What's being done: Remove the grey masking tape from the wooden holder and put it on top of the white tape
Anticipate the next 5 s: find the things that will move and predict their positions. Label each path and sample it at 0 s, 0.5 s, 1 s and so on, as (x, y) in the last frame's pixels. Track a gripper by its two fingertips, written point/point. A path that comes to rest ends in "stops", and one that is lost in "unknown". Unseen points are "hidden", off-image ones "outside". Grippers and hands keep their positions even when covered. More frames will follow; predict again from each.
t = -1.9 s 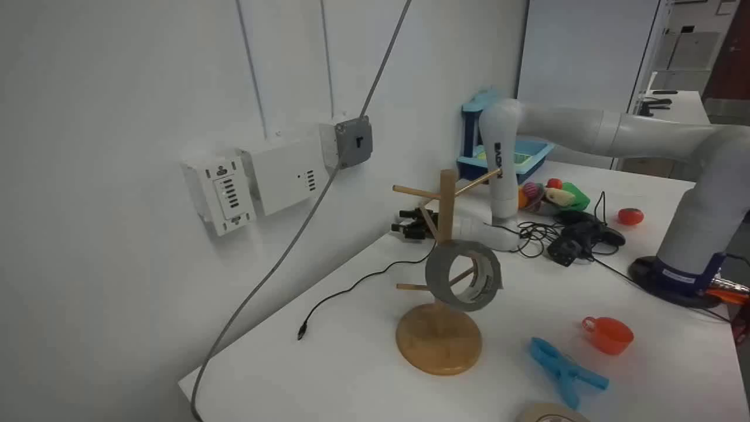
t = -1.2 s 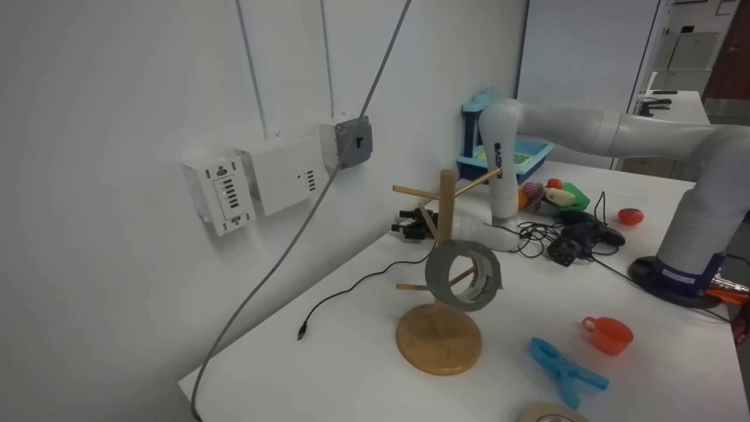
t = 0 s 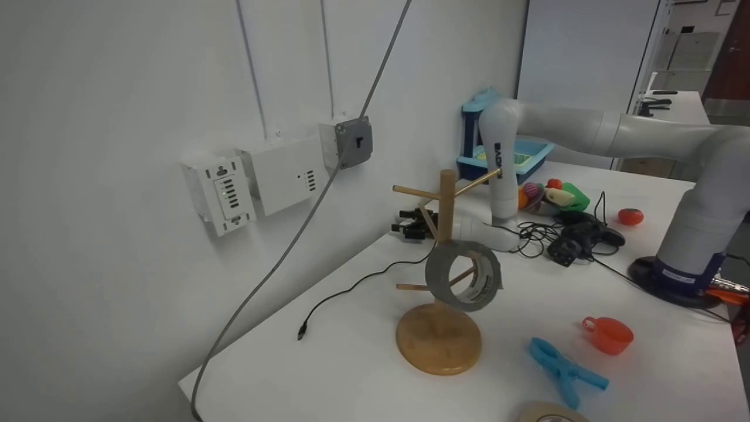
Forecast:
gripper: outside outside outside (688, 227)/(644, 266) (633, 233)/(589, 270) (611, 248)/(570, 289) (610, 250)/(570, 291) (578, 248)/(541, 288) (559, 247)/(523, 283) (537, 246)/(502, 279) (530, 244)/(495, 278)

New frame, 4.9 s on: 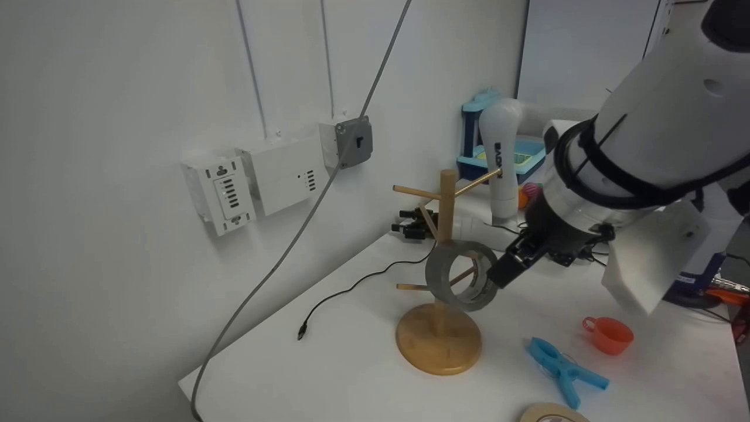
grey tape roll: (463, 275) (463, 275) (463, 275) (463, 275) (466, 273) (467, 271) (469, 270) (470, 269) (488, 274) (513, 306) (525, 324)
wooden mug tree holder: (443, 282) (443, 282) (443, 282) (443, 282) (444, 282) (444, 281) (444, 281) (444, 281) (444, 281) (450, 286) (478, 289)
gripper: (530, 244)/(495, 278) (530, 242)/(494, 273) (528, 243)/(493, 275) (518, 242)/(488, 267) (501, 256)/(493, 263) (499, 256)/(494, 261) (500, 257)/(494, 262) (503, 252)/(497, 257) (523, 255)/(517, 260) (554, 286)/(547, 292) (568, 308)/(562, 315)

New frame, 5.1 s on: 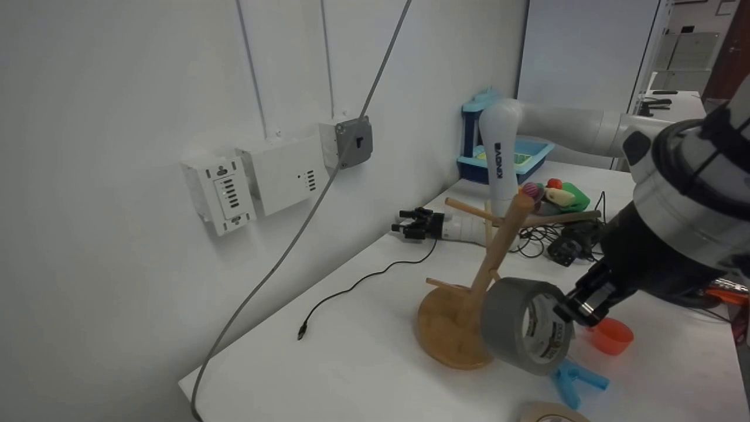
grey tape roll: (526, 326) (524, 309) (517, 288) (526, 306) (578, 374) (567, 389) (565, 400) (566, 411) (564, 416) (571, 420) (583, 421)
wooden mug tree holder: (482, 290) (468, 285) (449, 281) stops
gripper: (568, 307)/(562, 314) (566, 291)/(559, 297) (559, 273)/(552, 279) (568, 287)/(561, 293) (620, 346)/(614, 354) (608, 367)/(604, 375) (599, 376)/(595, 383) (600, 388)/(595, 396) (592, 397)/(587, 405) (598, 399)/(593, 407) (620, 407)/(616, 415)

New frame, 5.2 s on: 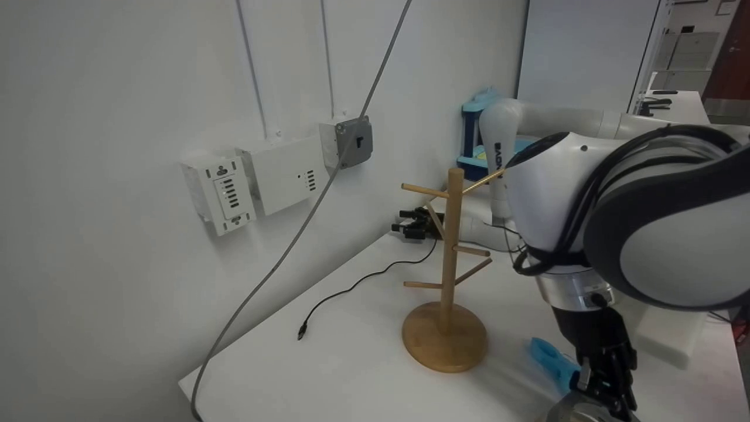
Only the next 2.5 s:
gripper: (627, 408)/(623, 417) (637, 388)/outside (633, 359)/(610, 412) (658, 336)/(634, 393) (674, 310)/(645, 364) (697, 313)/(661, 366)

